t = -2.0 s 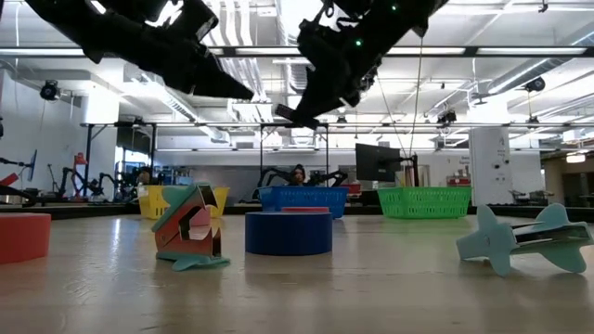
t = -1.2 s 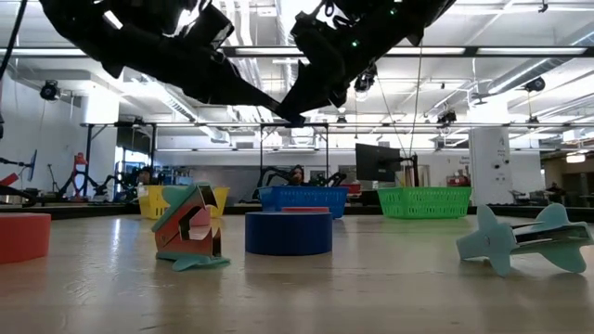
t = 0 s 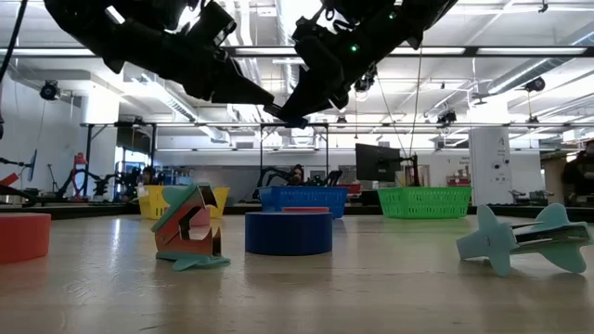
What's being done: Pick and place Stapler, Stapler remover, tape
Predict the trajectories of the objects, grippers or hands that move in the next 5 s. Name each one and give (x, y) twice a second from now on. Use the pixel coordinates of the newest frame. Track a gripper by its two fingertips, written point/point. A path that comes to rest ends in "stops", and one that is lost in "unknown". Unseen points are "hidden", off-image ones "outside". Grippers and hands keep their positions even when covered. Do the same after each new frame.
small dark staple remover: (286, 116) (287, 115) (285, 114) (282, 109) (279, 105) (273, 108) (263, 123) (253, 137) hidden hidden hidden
robot's left gripper: (272, 101)/(272, 103) (273, 97)/(274, 99) (272, 99)/(273, 102) (272, 99)/(273, 102) (272, 100)/(273, 101) (272, 101)/(272, 102) (270, 105)/(270, 106) (245, 128)/(246, 132) (200, 161)/(203, 165) (177, 181)/(180, 184) (168, 190)/(172, 193)
robot's right gripper: (280, 115)/(281, 116) (283, 118)/(285, 119) (281, 115)/(282, 116) (272, 102)/(273, 103) (273, 105)/(275, 105) (275, 108)/(277, 108) (285, 122)/(288, 124) (285, 123)/(290, 126) (305, 154)/(309, 154) (307, 157)/(311, 158) (308, 158)/(312, 159)

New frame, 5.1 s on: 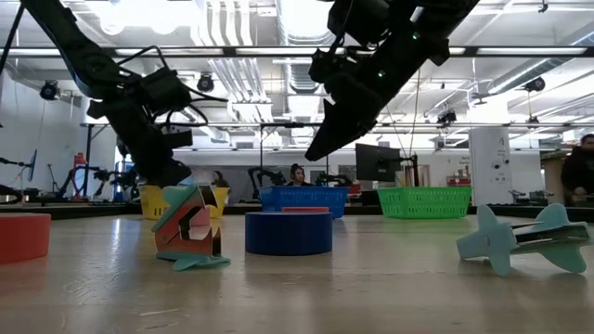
robot's left gripper: (169, 189)/(172, 193) (171, 185)/(179, 192) (205, 165)/(213, 167) (238, 153)/(240, 149) (241, 135)/(236, 130) (204, 108)/(186, 96) (205, 142)/(180, 132) (210, 187)/(177, 177) (202, 214)/(167, 203) (193, 222)/(156, 214) (197, 224)/(160, 217)
robot's right gripper: (308, 158)/(312, 159) (308, 158)/(311, 158) (308, 158)/(311, 158) (312, 163)/(316, 164) (313, 164)/(317, 166) (312, 164)/(316, 165) (315, 168)/(320, 169) stops

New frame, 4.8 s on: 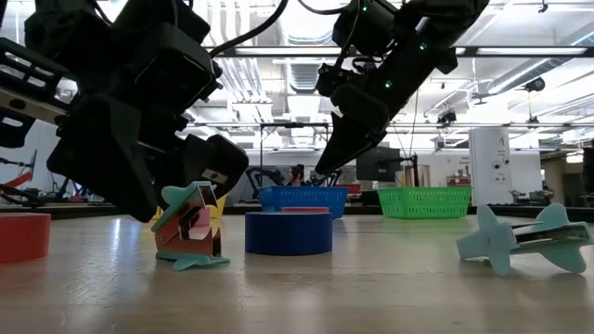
teal and copper stapler: (189, 228) (195, 228) (238, 222) (292, 157) (302, 144) (290, 190) hidden hidden hidden hidden hidden
blue tape roll: (289, 233) (289, 233) (306, 230) (326, 227) (332, 226) stops
robot's left gripper: (194, 222)/(157, 215) (203, 259)/(167, 256) (219, 252)/(210, 252) (288, 171)/(285, 171) (300, 142)/(301, 143) (287, 186)/(289, 188) (296, 169)/(298, 170) (298, 156)/(299, 156) stops
robot's right gripper: (318, 172)/(322, 173) (319, 173)/(323, 174) (335, 183)/(337, 182) (403, 185)/(404, 184) (399, 185)/(401, 184) (394, 183)/(396, 182) (393, 182)/(394, 182) (436, 178)/(435, 180) (590, 155)/(575, 165) outside outside

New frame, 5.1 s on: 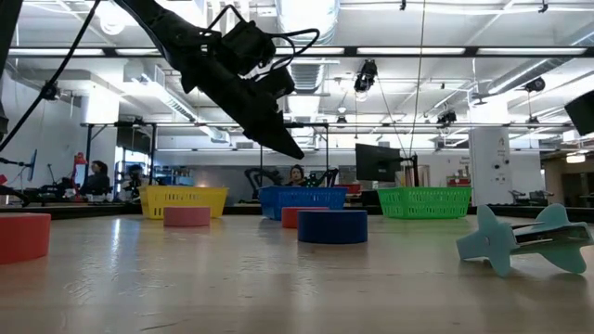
small pale stapler: hidden hidden hidden hidden (580, 250) (560, 249) (531, 246) (453, 205) (373, 156) hidden hidden
robot's left gripper: (300, 157)/(301, 157) (300, 158)/(301, 157) (300, 157)/(301, 157) (300, 157)/(301, 157) (300, 157)/(301, 157) (300, 157)/(301, 157) (300, 158)/(301, 157) (307, 131)/(307, 130) (278, 117)/(277, 117) (259, 136)/(258, 136) (253, 144)/(252, 143)
robot's right gripper: outside outside outside outside (578, 234)/(567, 229) (538, 233)/(541, 231) (523, 245)/(524, 242) (440, 186)/(446, 186) (347, 150)/(353, 150) (303, 176)/(309, 175) (304, 201)/(311, 198)

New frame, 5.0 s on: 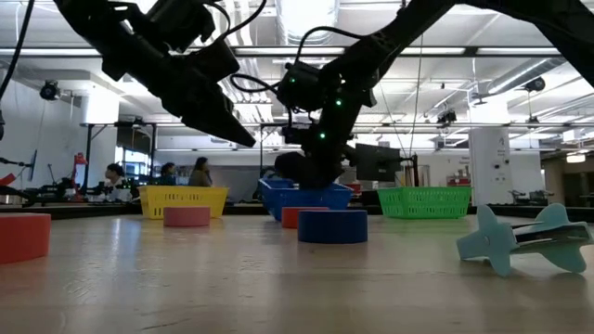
blue tape roll: (332, 226) (332, 226) (332, 226) (332, 226) (332, 226) (332, 226) (332, 226) (332, 226) (332, 226) (320, 225) (306, 225)
teal and silver stapler: (525, 239) (525, 239) (525, 239) (525, 239) (525, 239) (525, 239) (525, 239) (527, 239) (476, 233) (398, 212) (323, 146)
robot's right gripper: (304, 201)/(311, 198) (301, 193)/(311, 189) (322, 147)/(330, 145) (425, 137)/(417, 145) (490, 127)/(490, 162) (519, 187)/(524, 213) (501, 210)/(508, 235) (534, 244)/(538, 265) (503, 253)/(509, 262) (389, 223)/(392, 226) (327, 145)/(329, 144)

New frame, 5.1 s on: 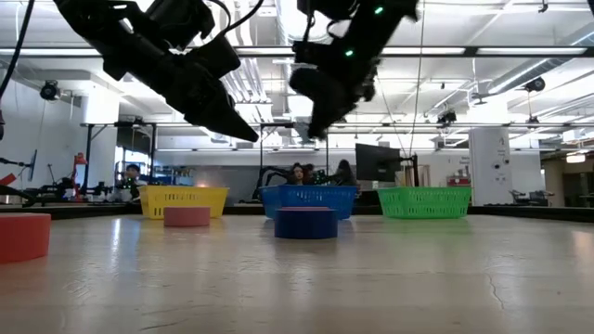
teal and silver stapler: (311, 133) (325, 178) hidden hidden hidden hidden hidden hidden hidden hidden hidden
red tape roll: (305, 218) (305, 218) (305, 218) (305, 218) (305, 218) (306, 218) (307, 218) (311, 212) (337, 176) (392, 144) (415, 182)
robot's right gripper: (312, 136)/(315, 135) (323, 186)/(326, 186) (314, 195)/(322, 193) (294, 154)/(304, 157) (297, 195)/(311, 198) (303, 200)/(316, 202) (307, 212)/(320, 213) (313, 221)/(321, 220) (344, 167)/(347, 167) (403, 144)/(406, 142) (419, 183)/(424, 181)

